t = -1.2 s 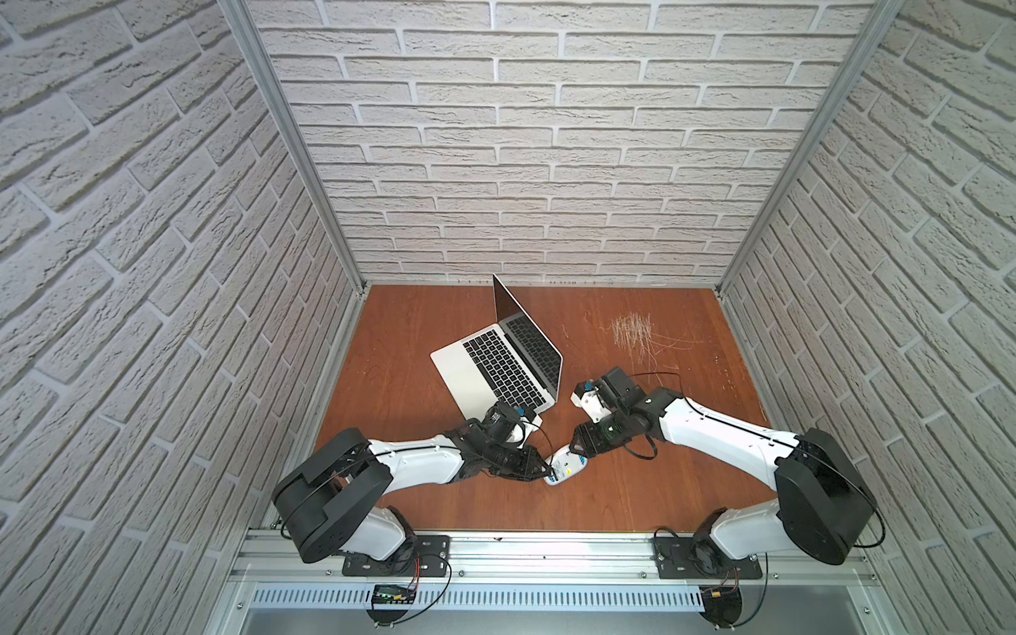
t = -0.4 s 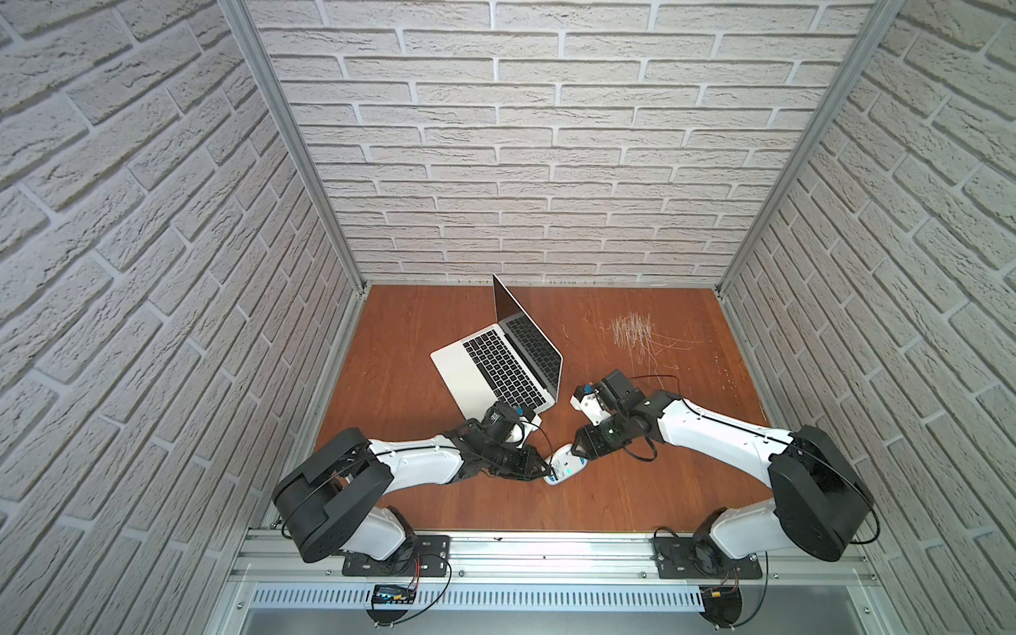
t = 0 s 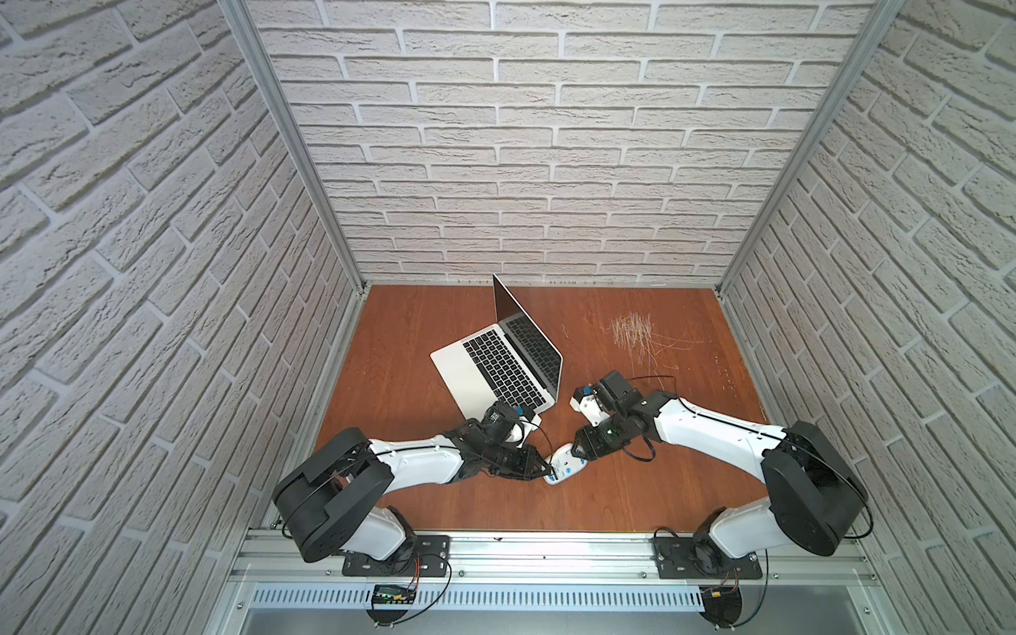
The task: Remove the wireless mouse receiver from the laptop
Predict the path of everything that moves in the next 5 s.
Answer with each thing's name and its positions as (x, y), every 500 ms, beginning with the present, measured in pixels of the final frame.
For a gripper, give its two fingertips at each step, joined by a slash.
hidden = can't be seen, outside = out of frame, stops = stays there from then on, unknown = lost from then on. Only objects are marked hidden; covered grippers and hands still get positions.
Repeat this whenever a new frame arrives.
white wireless mouse: (565, 465) (565, 465) (565, 465) (565, 465) (565, 465) (565, 464) (565, 463) (564, 459) (562, 455) (566, 450) (581, 433)
robot's left gripper: (544, 466)/(549, 467) (544, 467)/(549, 468) (544, 467)/(549, 467) (543, 467)/(548, 467) (543, 468)/(548, 468) (544, 469)/(548, 469) (544, 468)/(549, 468) (542, 465)/(547, 465) (542, 466)/(542, 466) (539, 464)/(540, 464) (513, 436)/(530, 437)
robot's right gripper: (574, 452)/(588, 447) (574, 446)/(591, 440) (568, 447)/(584, 442) (569, 447)/(589, 441) (572, 449)/(595, 443) (575, 455)/(599, 450) (566, 452)/(585, 450) (565, 450)/(576, 449) (562, 452)/(572, 452) (565, 449)/(571, 449) (583, 432)/(592, 428)

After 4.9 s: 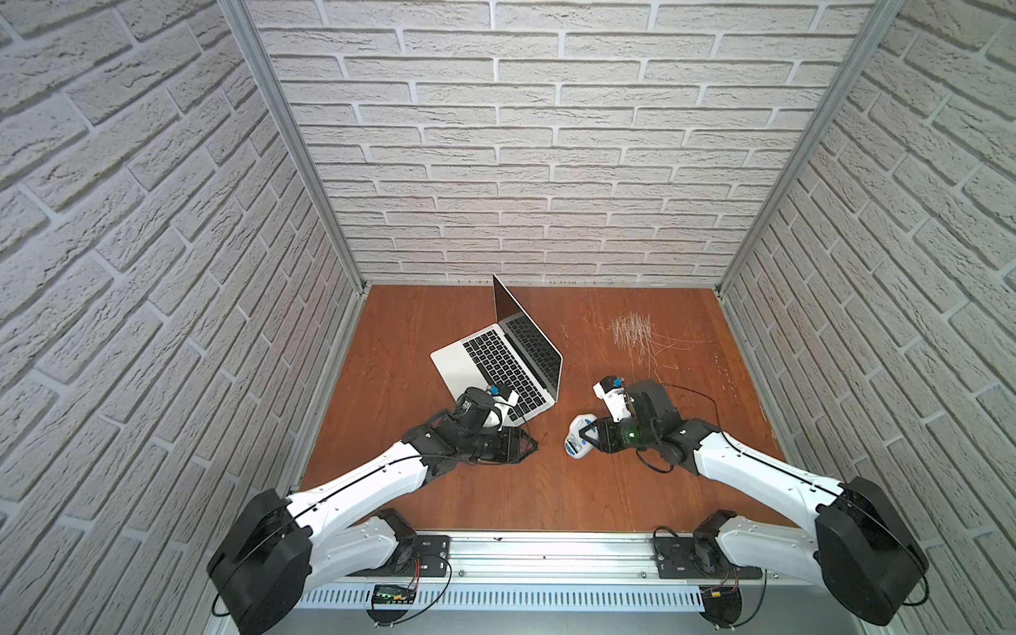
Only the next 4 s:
white wireless mouse: (581, 435) (580, 428) hidden (557, 438) (557, 443) stops
robot's left gripper: (523, 440)/(537, 442) (479, 431)/(499, 426) (464, 434)/(487, 425) (459, 436)/(485, 425) (457, 438)/(486, 426) (442, 428)/(478, 416) (382, 401)/(423, 387) (380, 394)/(417, 385) (389, 376)/(425, 370)
robot's right gripper: (581, 434)/(589, 431) (580, 427)/(590, 419) (566, 435)/(575, 425) (555, 440)/(562, 429) (543, 456)/(557, 434) (537, 462)/(560, 436) (636, 389)/(672, 391) (664, 367)/(699, 375) (662, 371)/(693, 376)

